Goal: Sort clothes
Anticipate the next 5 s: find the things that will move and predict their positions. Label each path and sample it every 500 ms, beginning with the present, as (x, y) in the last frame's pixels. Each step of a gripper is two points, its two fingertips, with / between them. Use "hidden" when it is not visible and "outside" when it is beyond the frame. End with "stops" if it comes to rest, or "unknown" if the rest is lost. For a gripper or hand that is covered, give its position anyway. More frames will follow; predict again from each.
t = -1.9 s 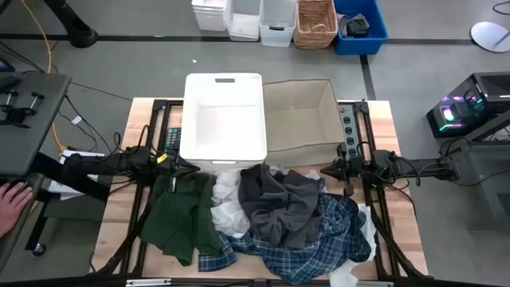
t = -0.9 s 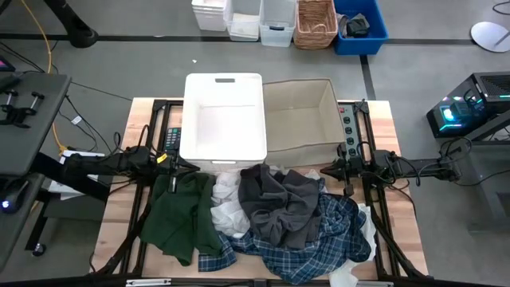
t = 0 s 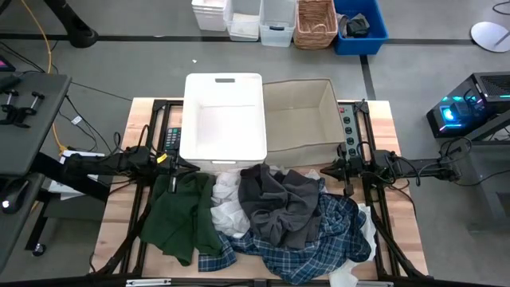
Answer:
dark green garment: (182, 215) (182, 215) (182, 215) (182, 215) (182, 215) (182, 215) (182, 215) (182, 215) (182, 216) (181, 222) (200, 181)
robot's left gripper: (199, 169)/(199, 169) (199, 169)/(199, 169) (199, 169)/(199, 169) (199, 169)/(199, 169) (186, 160)/(186, 160) (198, 201)/(198, 201) (175, 213)/(175, 213) (173, 208)/(173, 217) (173, 193)/(176, 210) (177, 204)/(179, 210) (184, 204)/(184, 205)

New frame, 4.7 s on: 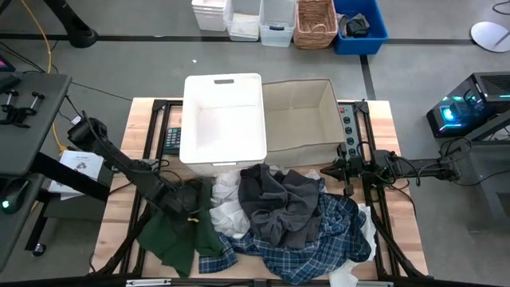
dark green garment: (181, 226) (213, 151) (219, 145) (225, 138) (229, 138) (229, 143) stops
dark grey garment: (280, 206) (280, 206) (280, 206) (280, 206) (280, 206) (280, 206) (280, 206) (279, 207) (267, 184) (238, 121) (230, 97)
robot's left gripper: (181, 215)/(181, 217) (181, 137)/(181, 139) (207, 97)/(208, 99) (213, 103)/(214, 105) (222, 115)/(229, 128) (243, 148)/(242, 168) (287, 195)/(282, 213) (282, 204)/(280, 215) (280, 185)/(279, 186) (201, 45)/(202, 46) (245, 96)/(246, 96)

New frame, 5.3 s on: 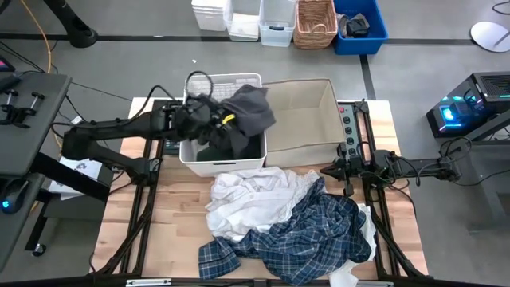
dark grey garment: (241, 120) (231, 124) (226, 125) (224, 123) (224, 123) hidden hidden hidden hidden (224, 123) (224, 123)
blue plaid shirt: (296, 238) (296, 238) (296, 238) (296, 238) (296, 238) (262, 185) (227, 133) (207, 98) (211, 88) (211, 78) (217, 87)
robot's left gripper: (224, 106)/(225, 106) (219, 110)/(226, 117) (250, 133)/(251, 151) (300, 225)/(295, 245) (307, 232)/(304, 249) (301, 245)/(301, 247) (236, 109)/(236, 109) (152, 2)/(152, 2) outside outside (229, 59)/(229, 59)

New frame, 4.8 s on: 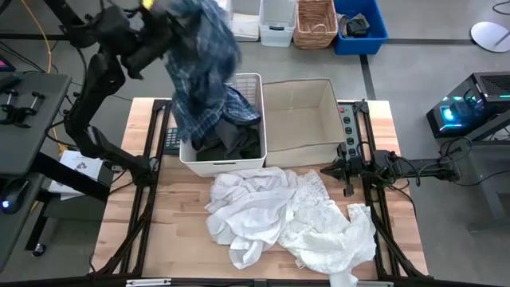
blue plaid shirt: (207, 73) (231, 108) (226, 115) (228, 121) (226, 127) stops
robot's left gripper: (201, 8)/(201, 8) (224, 94)/(224, 94) (211, 116)/(211, 116) (220, 123)/(220, 123) (211, 142)/(211, 142) (221, 122)/(222, 131) (215, 103)/(218, 114) (219, 126)/(221, 136) (217, 144)/(220, 151) (184, 113)/(187, 121) (180, 116)/(181, 126)
robot's right gripper: (320, 171)/(320, 171) (320, 171)/(320, 171) (320, 171)/(320, 171) (320, 171)/(320, 171) (320, 171)/(320, 171) (320, 171)/(320, 171) (320, 171)/(320, 171) (320, 171)/(320, 171) (329, 160)/(329, 160) (312, 195)/(312, 195) (259, 200)/(258, 192)

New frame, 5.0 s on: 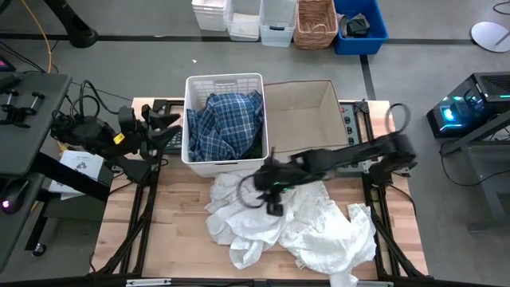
plain white shirt: (250, 212) (250, 212) (271, 169) (291, 125) (298, 108) (298, 118) (300, 124) stops
white lace garment: (323, 228) (323, 228) (323, 228) (323, 228) (323, 228) (323, 228) (323, 228) (323, 228) (323, 229) (312, 202) (297, 152)
robot's right gripper: (259, 200)/(258, 192) (255, 213)/(255, 198) (263, 205)/(263, 204) (285, 133)/(285, 132) (319, 71)/(319, 71) (305, 116)/(310, 111) (312, 147)/(320, 133) (325, 224)/(331, 208) (319, 239)/(327, 225) (311, 203)/(312, 202) (332, 85)/(333, 84)

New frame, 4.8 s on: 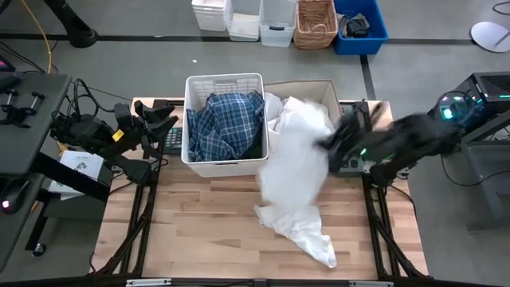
white lace garment: (296, 159) (300, 141) (304, 123) (307, 113) stops
small white cloth: (300, 229) (300, 229) (300, 229) (300, 229) (300, 229) (300, 229) (296, 225) (291, 145) (292, 120) stops
robot's left gripper: (174, 107)/(177, 116) (174, 106)/(176, 115) (173, 105)/(176, 114) (172, 104)/(176, 112) (172, 104)/(176, 113) (172, 104)/(176, 113) (173, 105)/(177, 114) (211, 153)/(213, 163) (209, 145)/(209, 145) (195, 130)/(195, 130) (204, 139)/(204, 139)
robot's right gripper: (312, 141)/(313, 140) (329, 67)/(331, 66) (301, 129)/(302, 129) (296, 129)/(306, 120) (296, 199)/(302, 184) (294, 238)/(294, 221) (294, 221)/(294, 219) (307, 129)/(307, 129) (297, 104)/(299, 101) (308, 125)/(316, 113) (317, 153)/(324, 148)

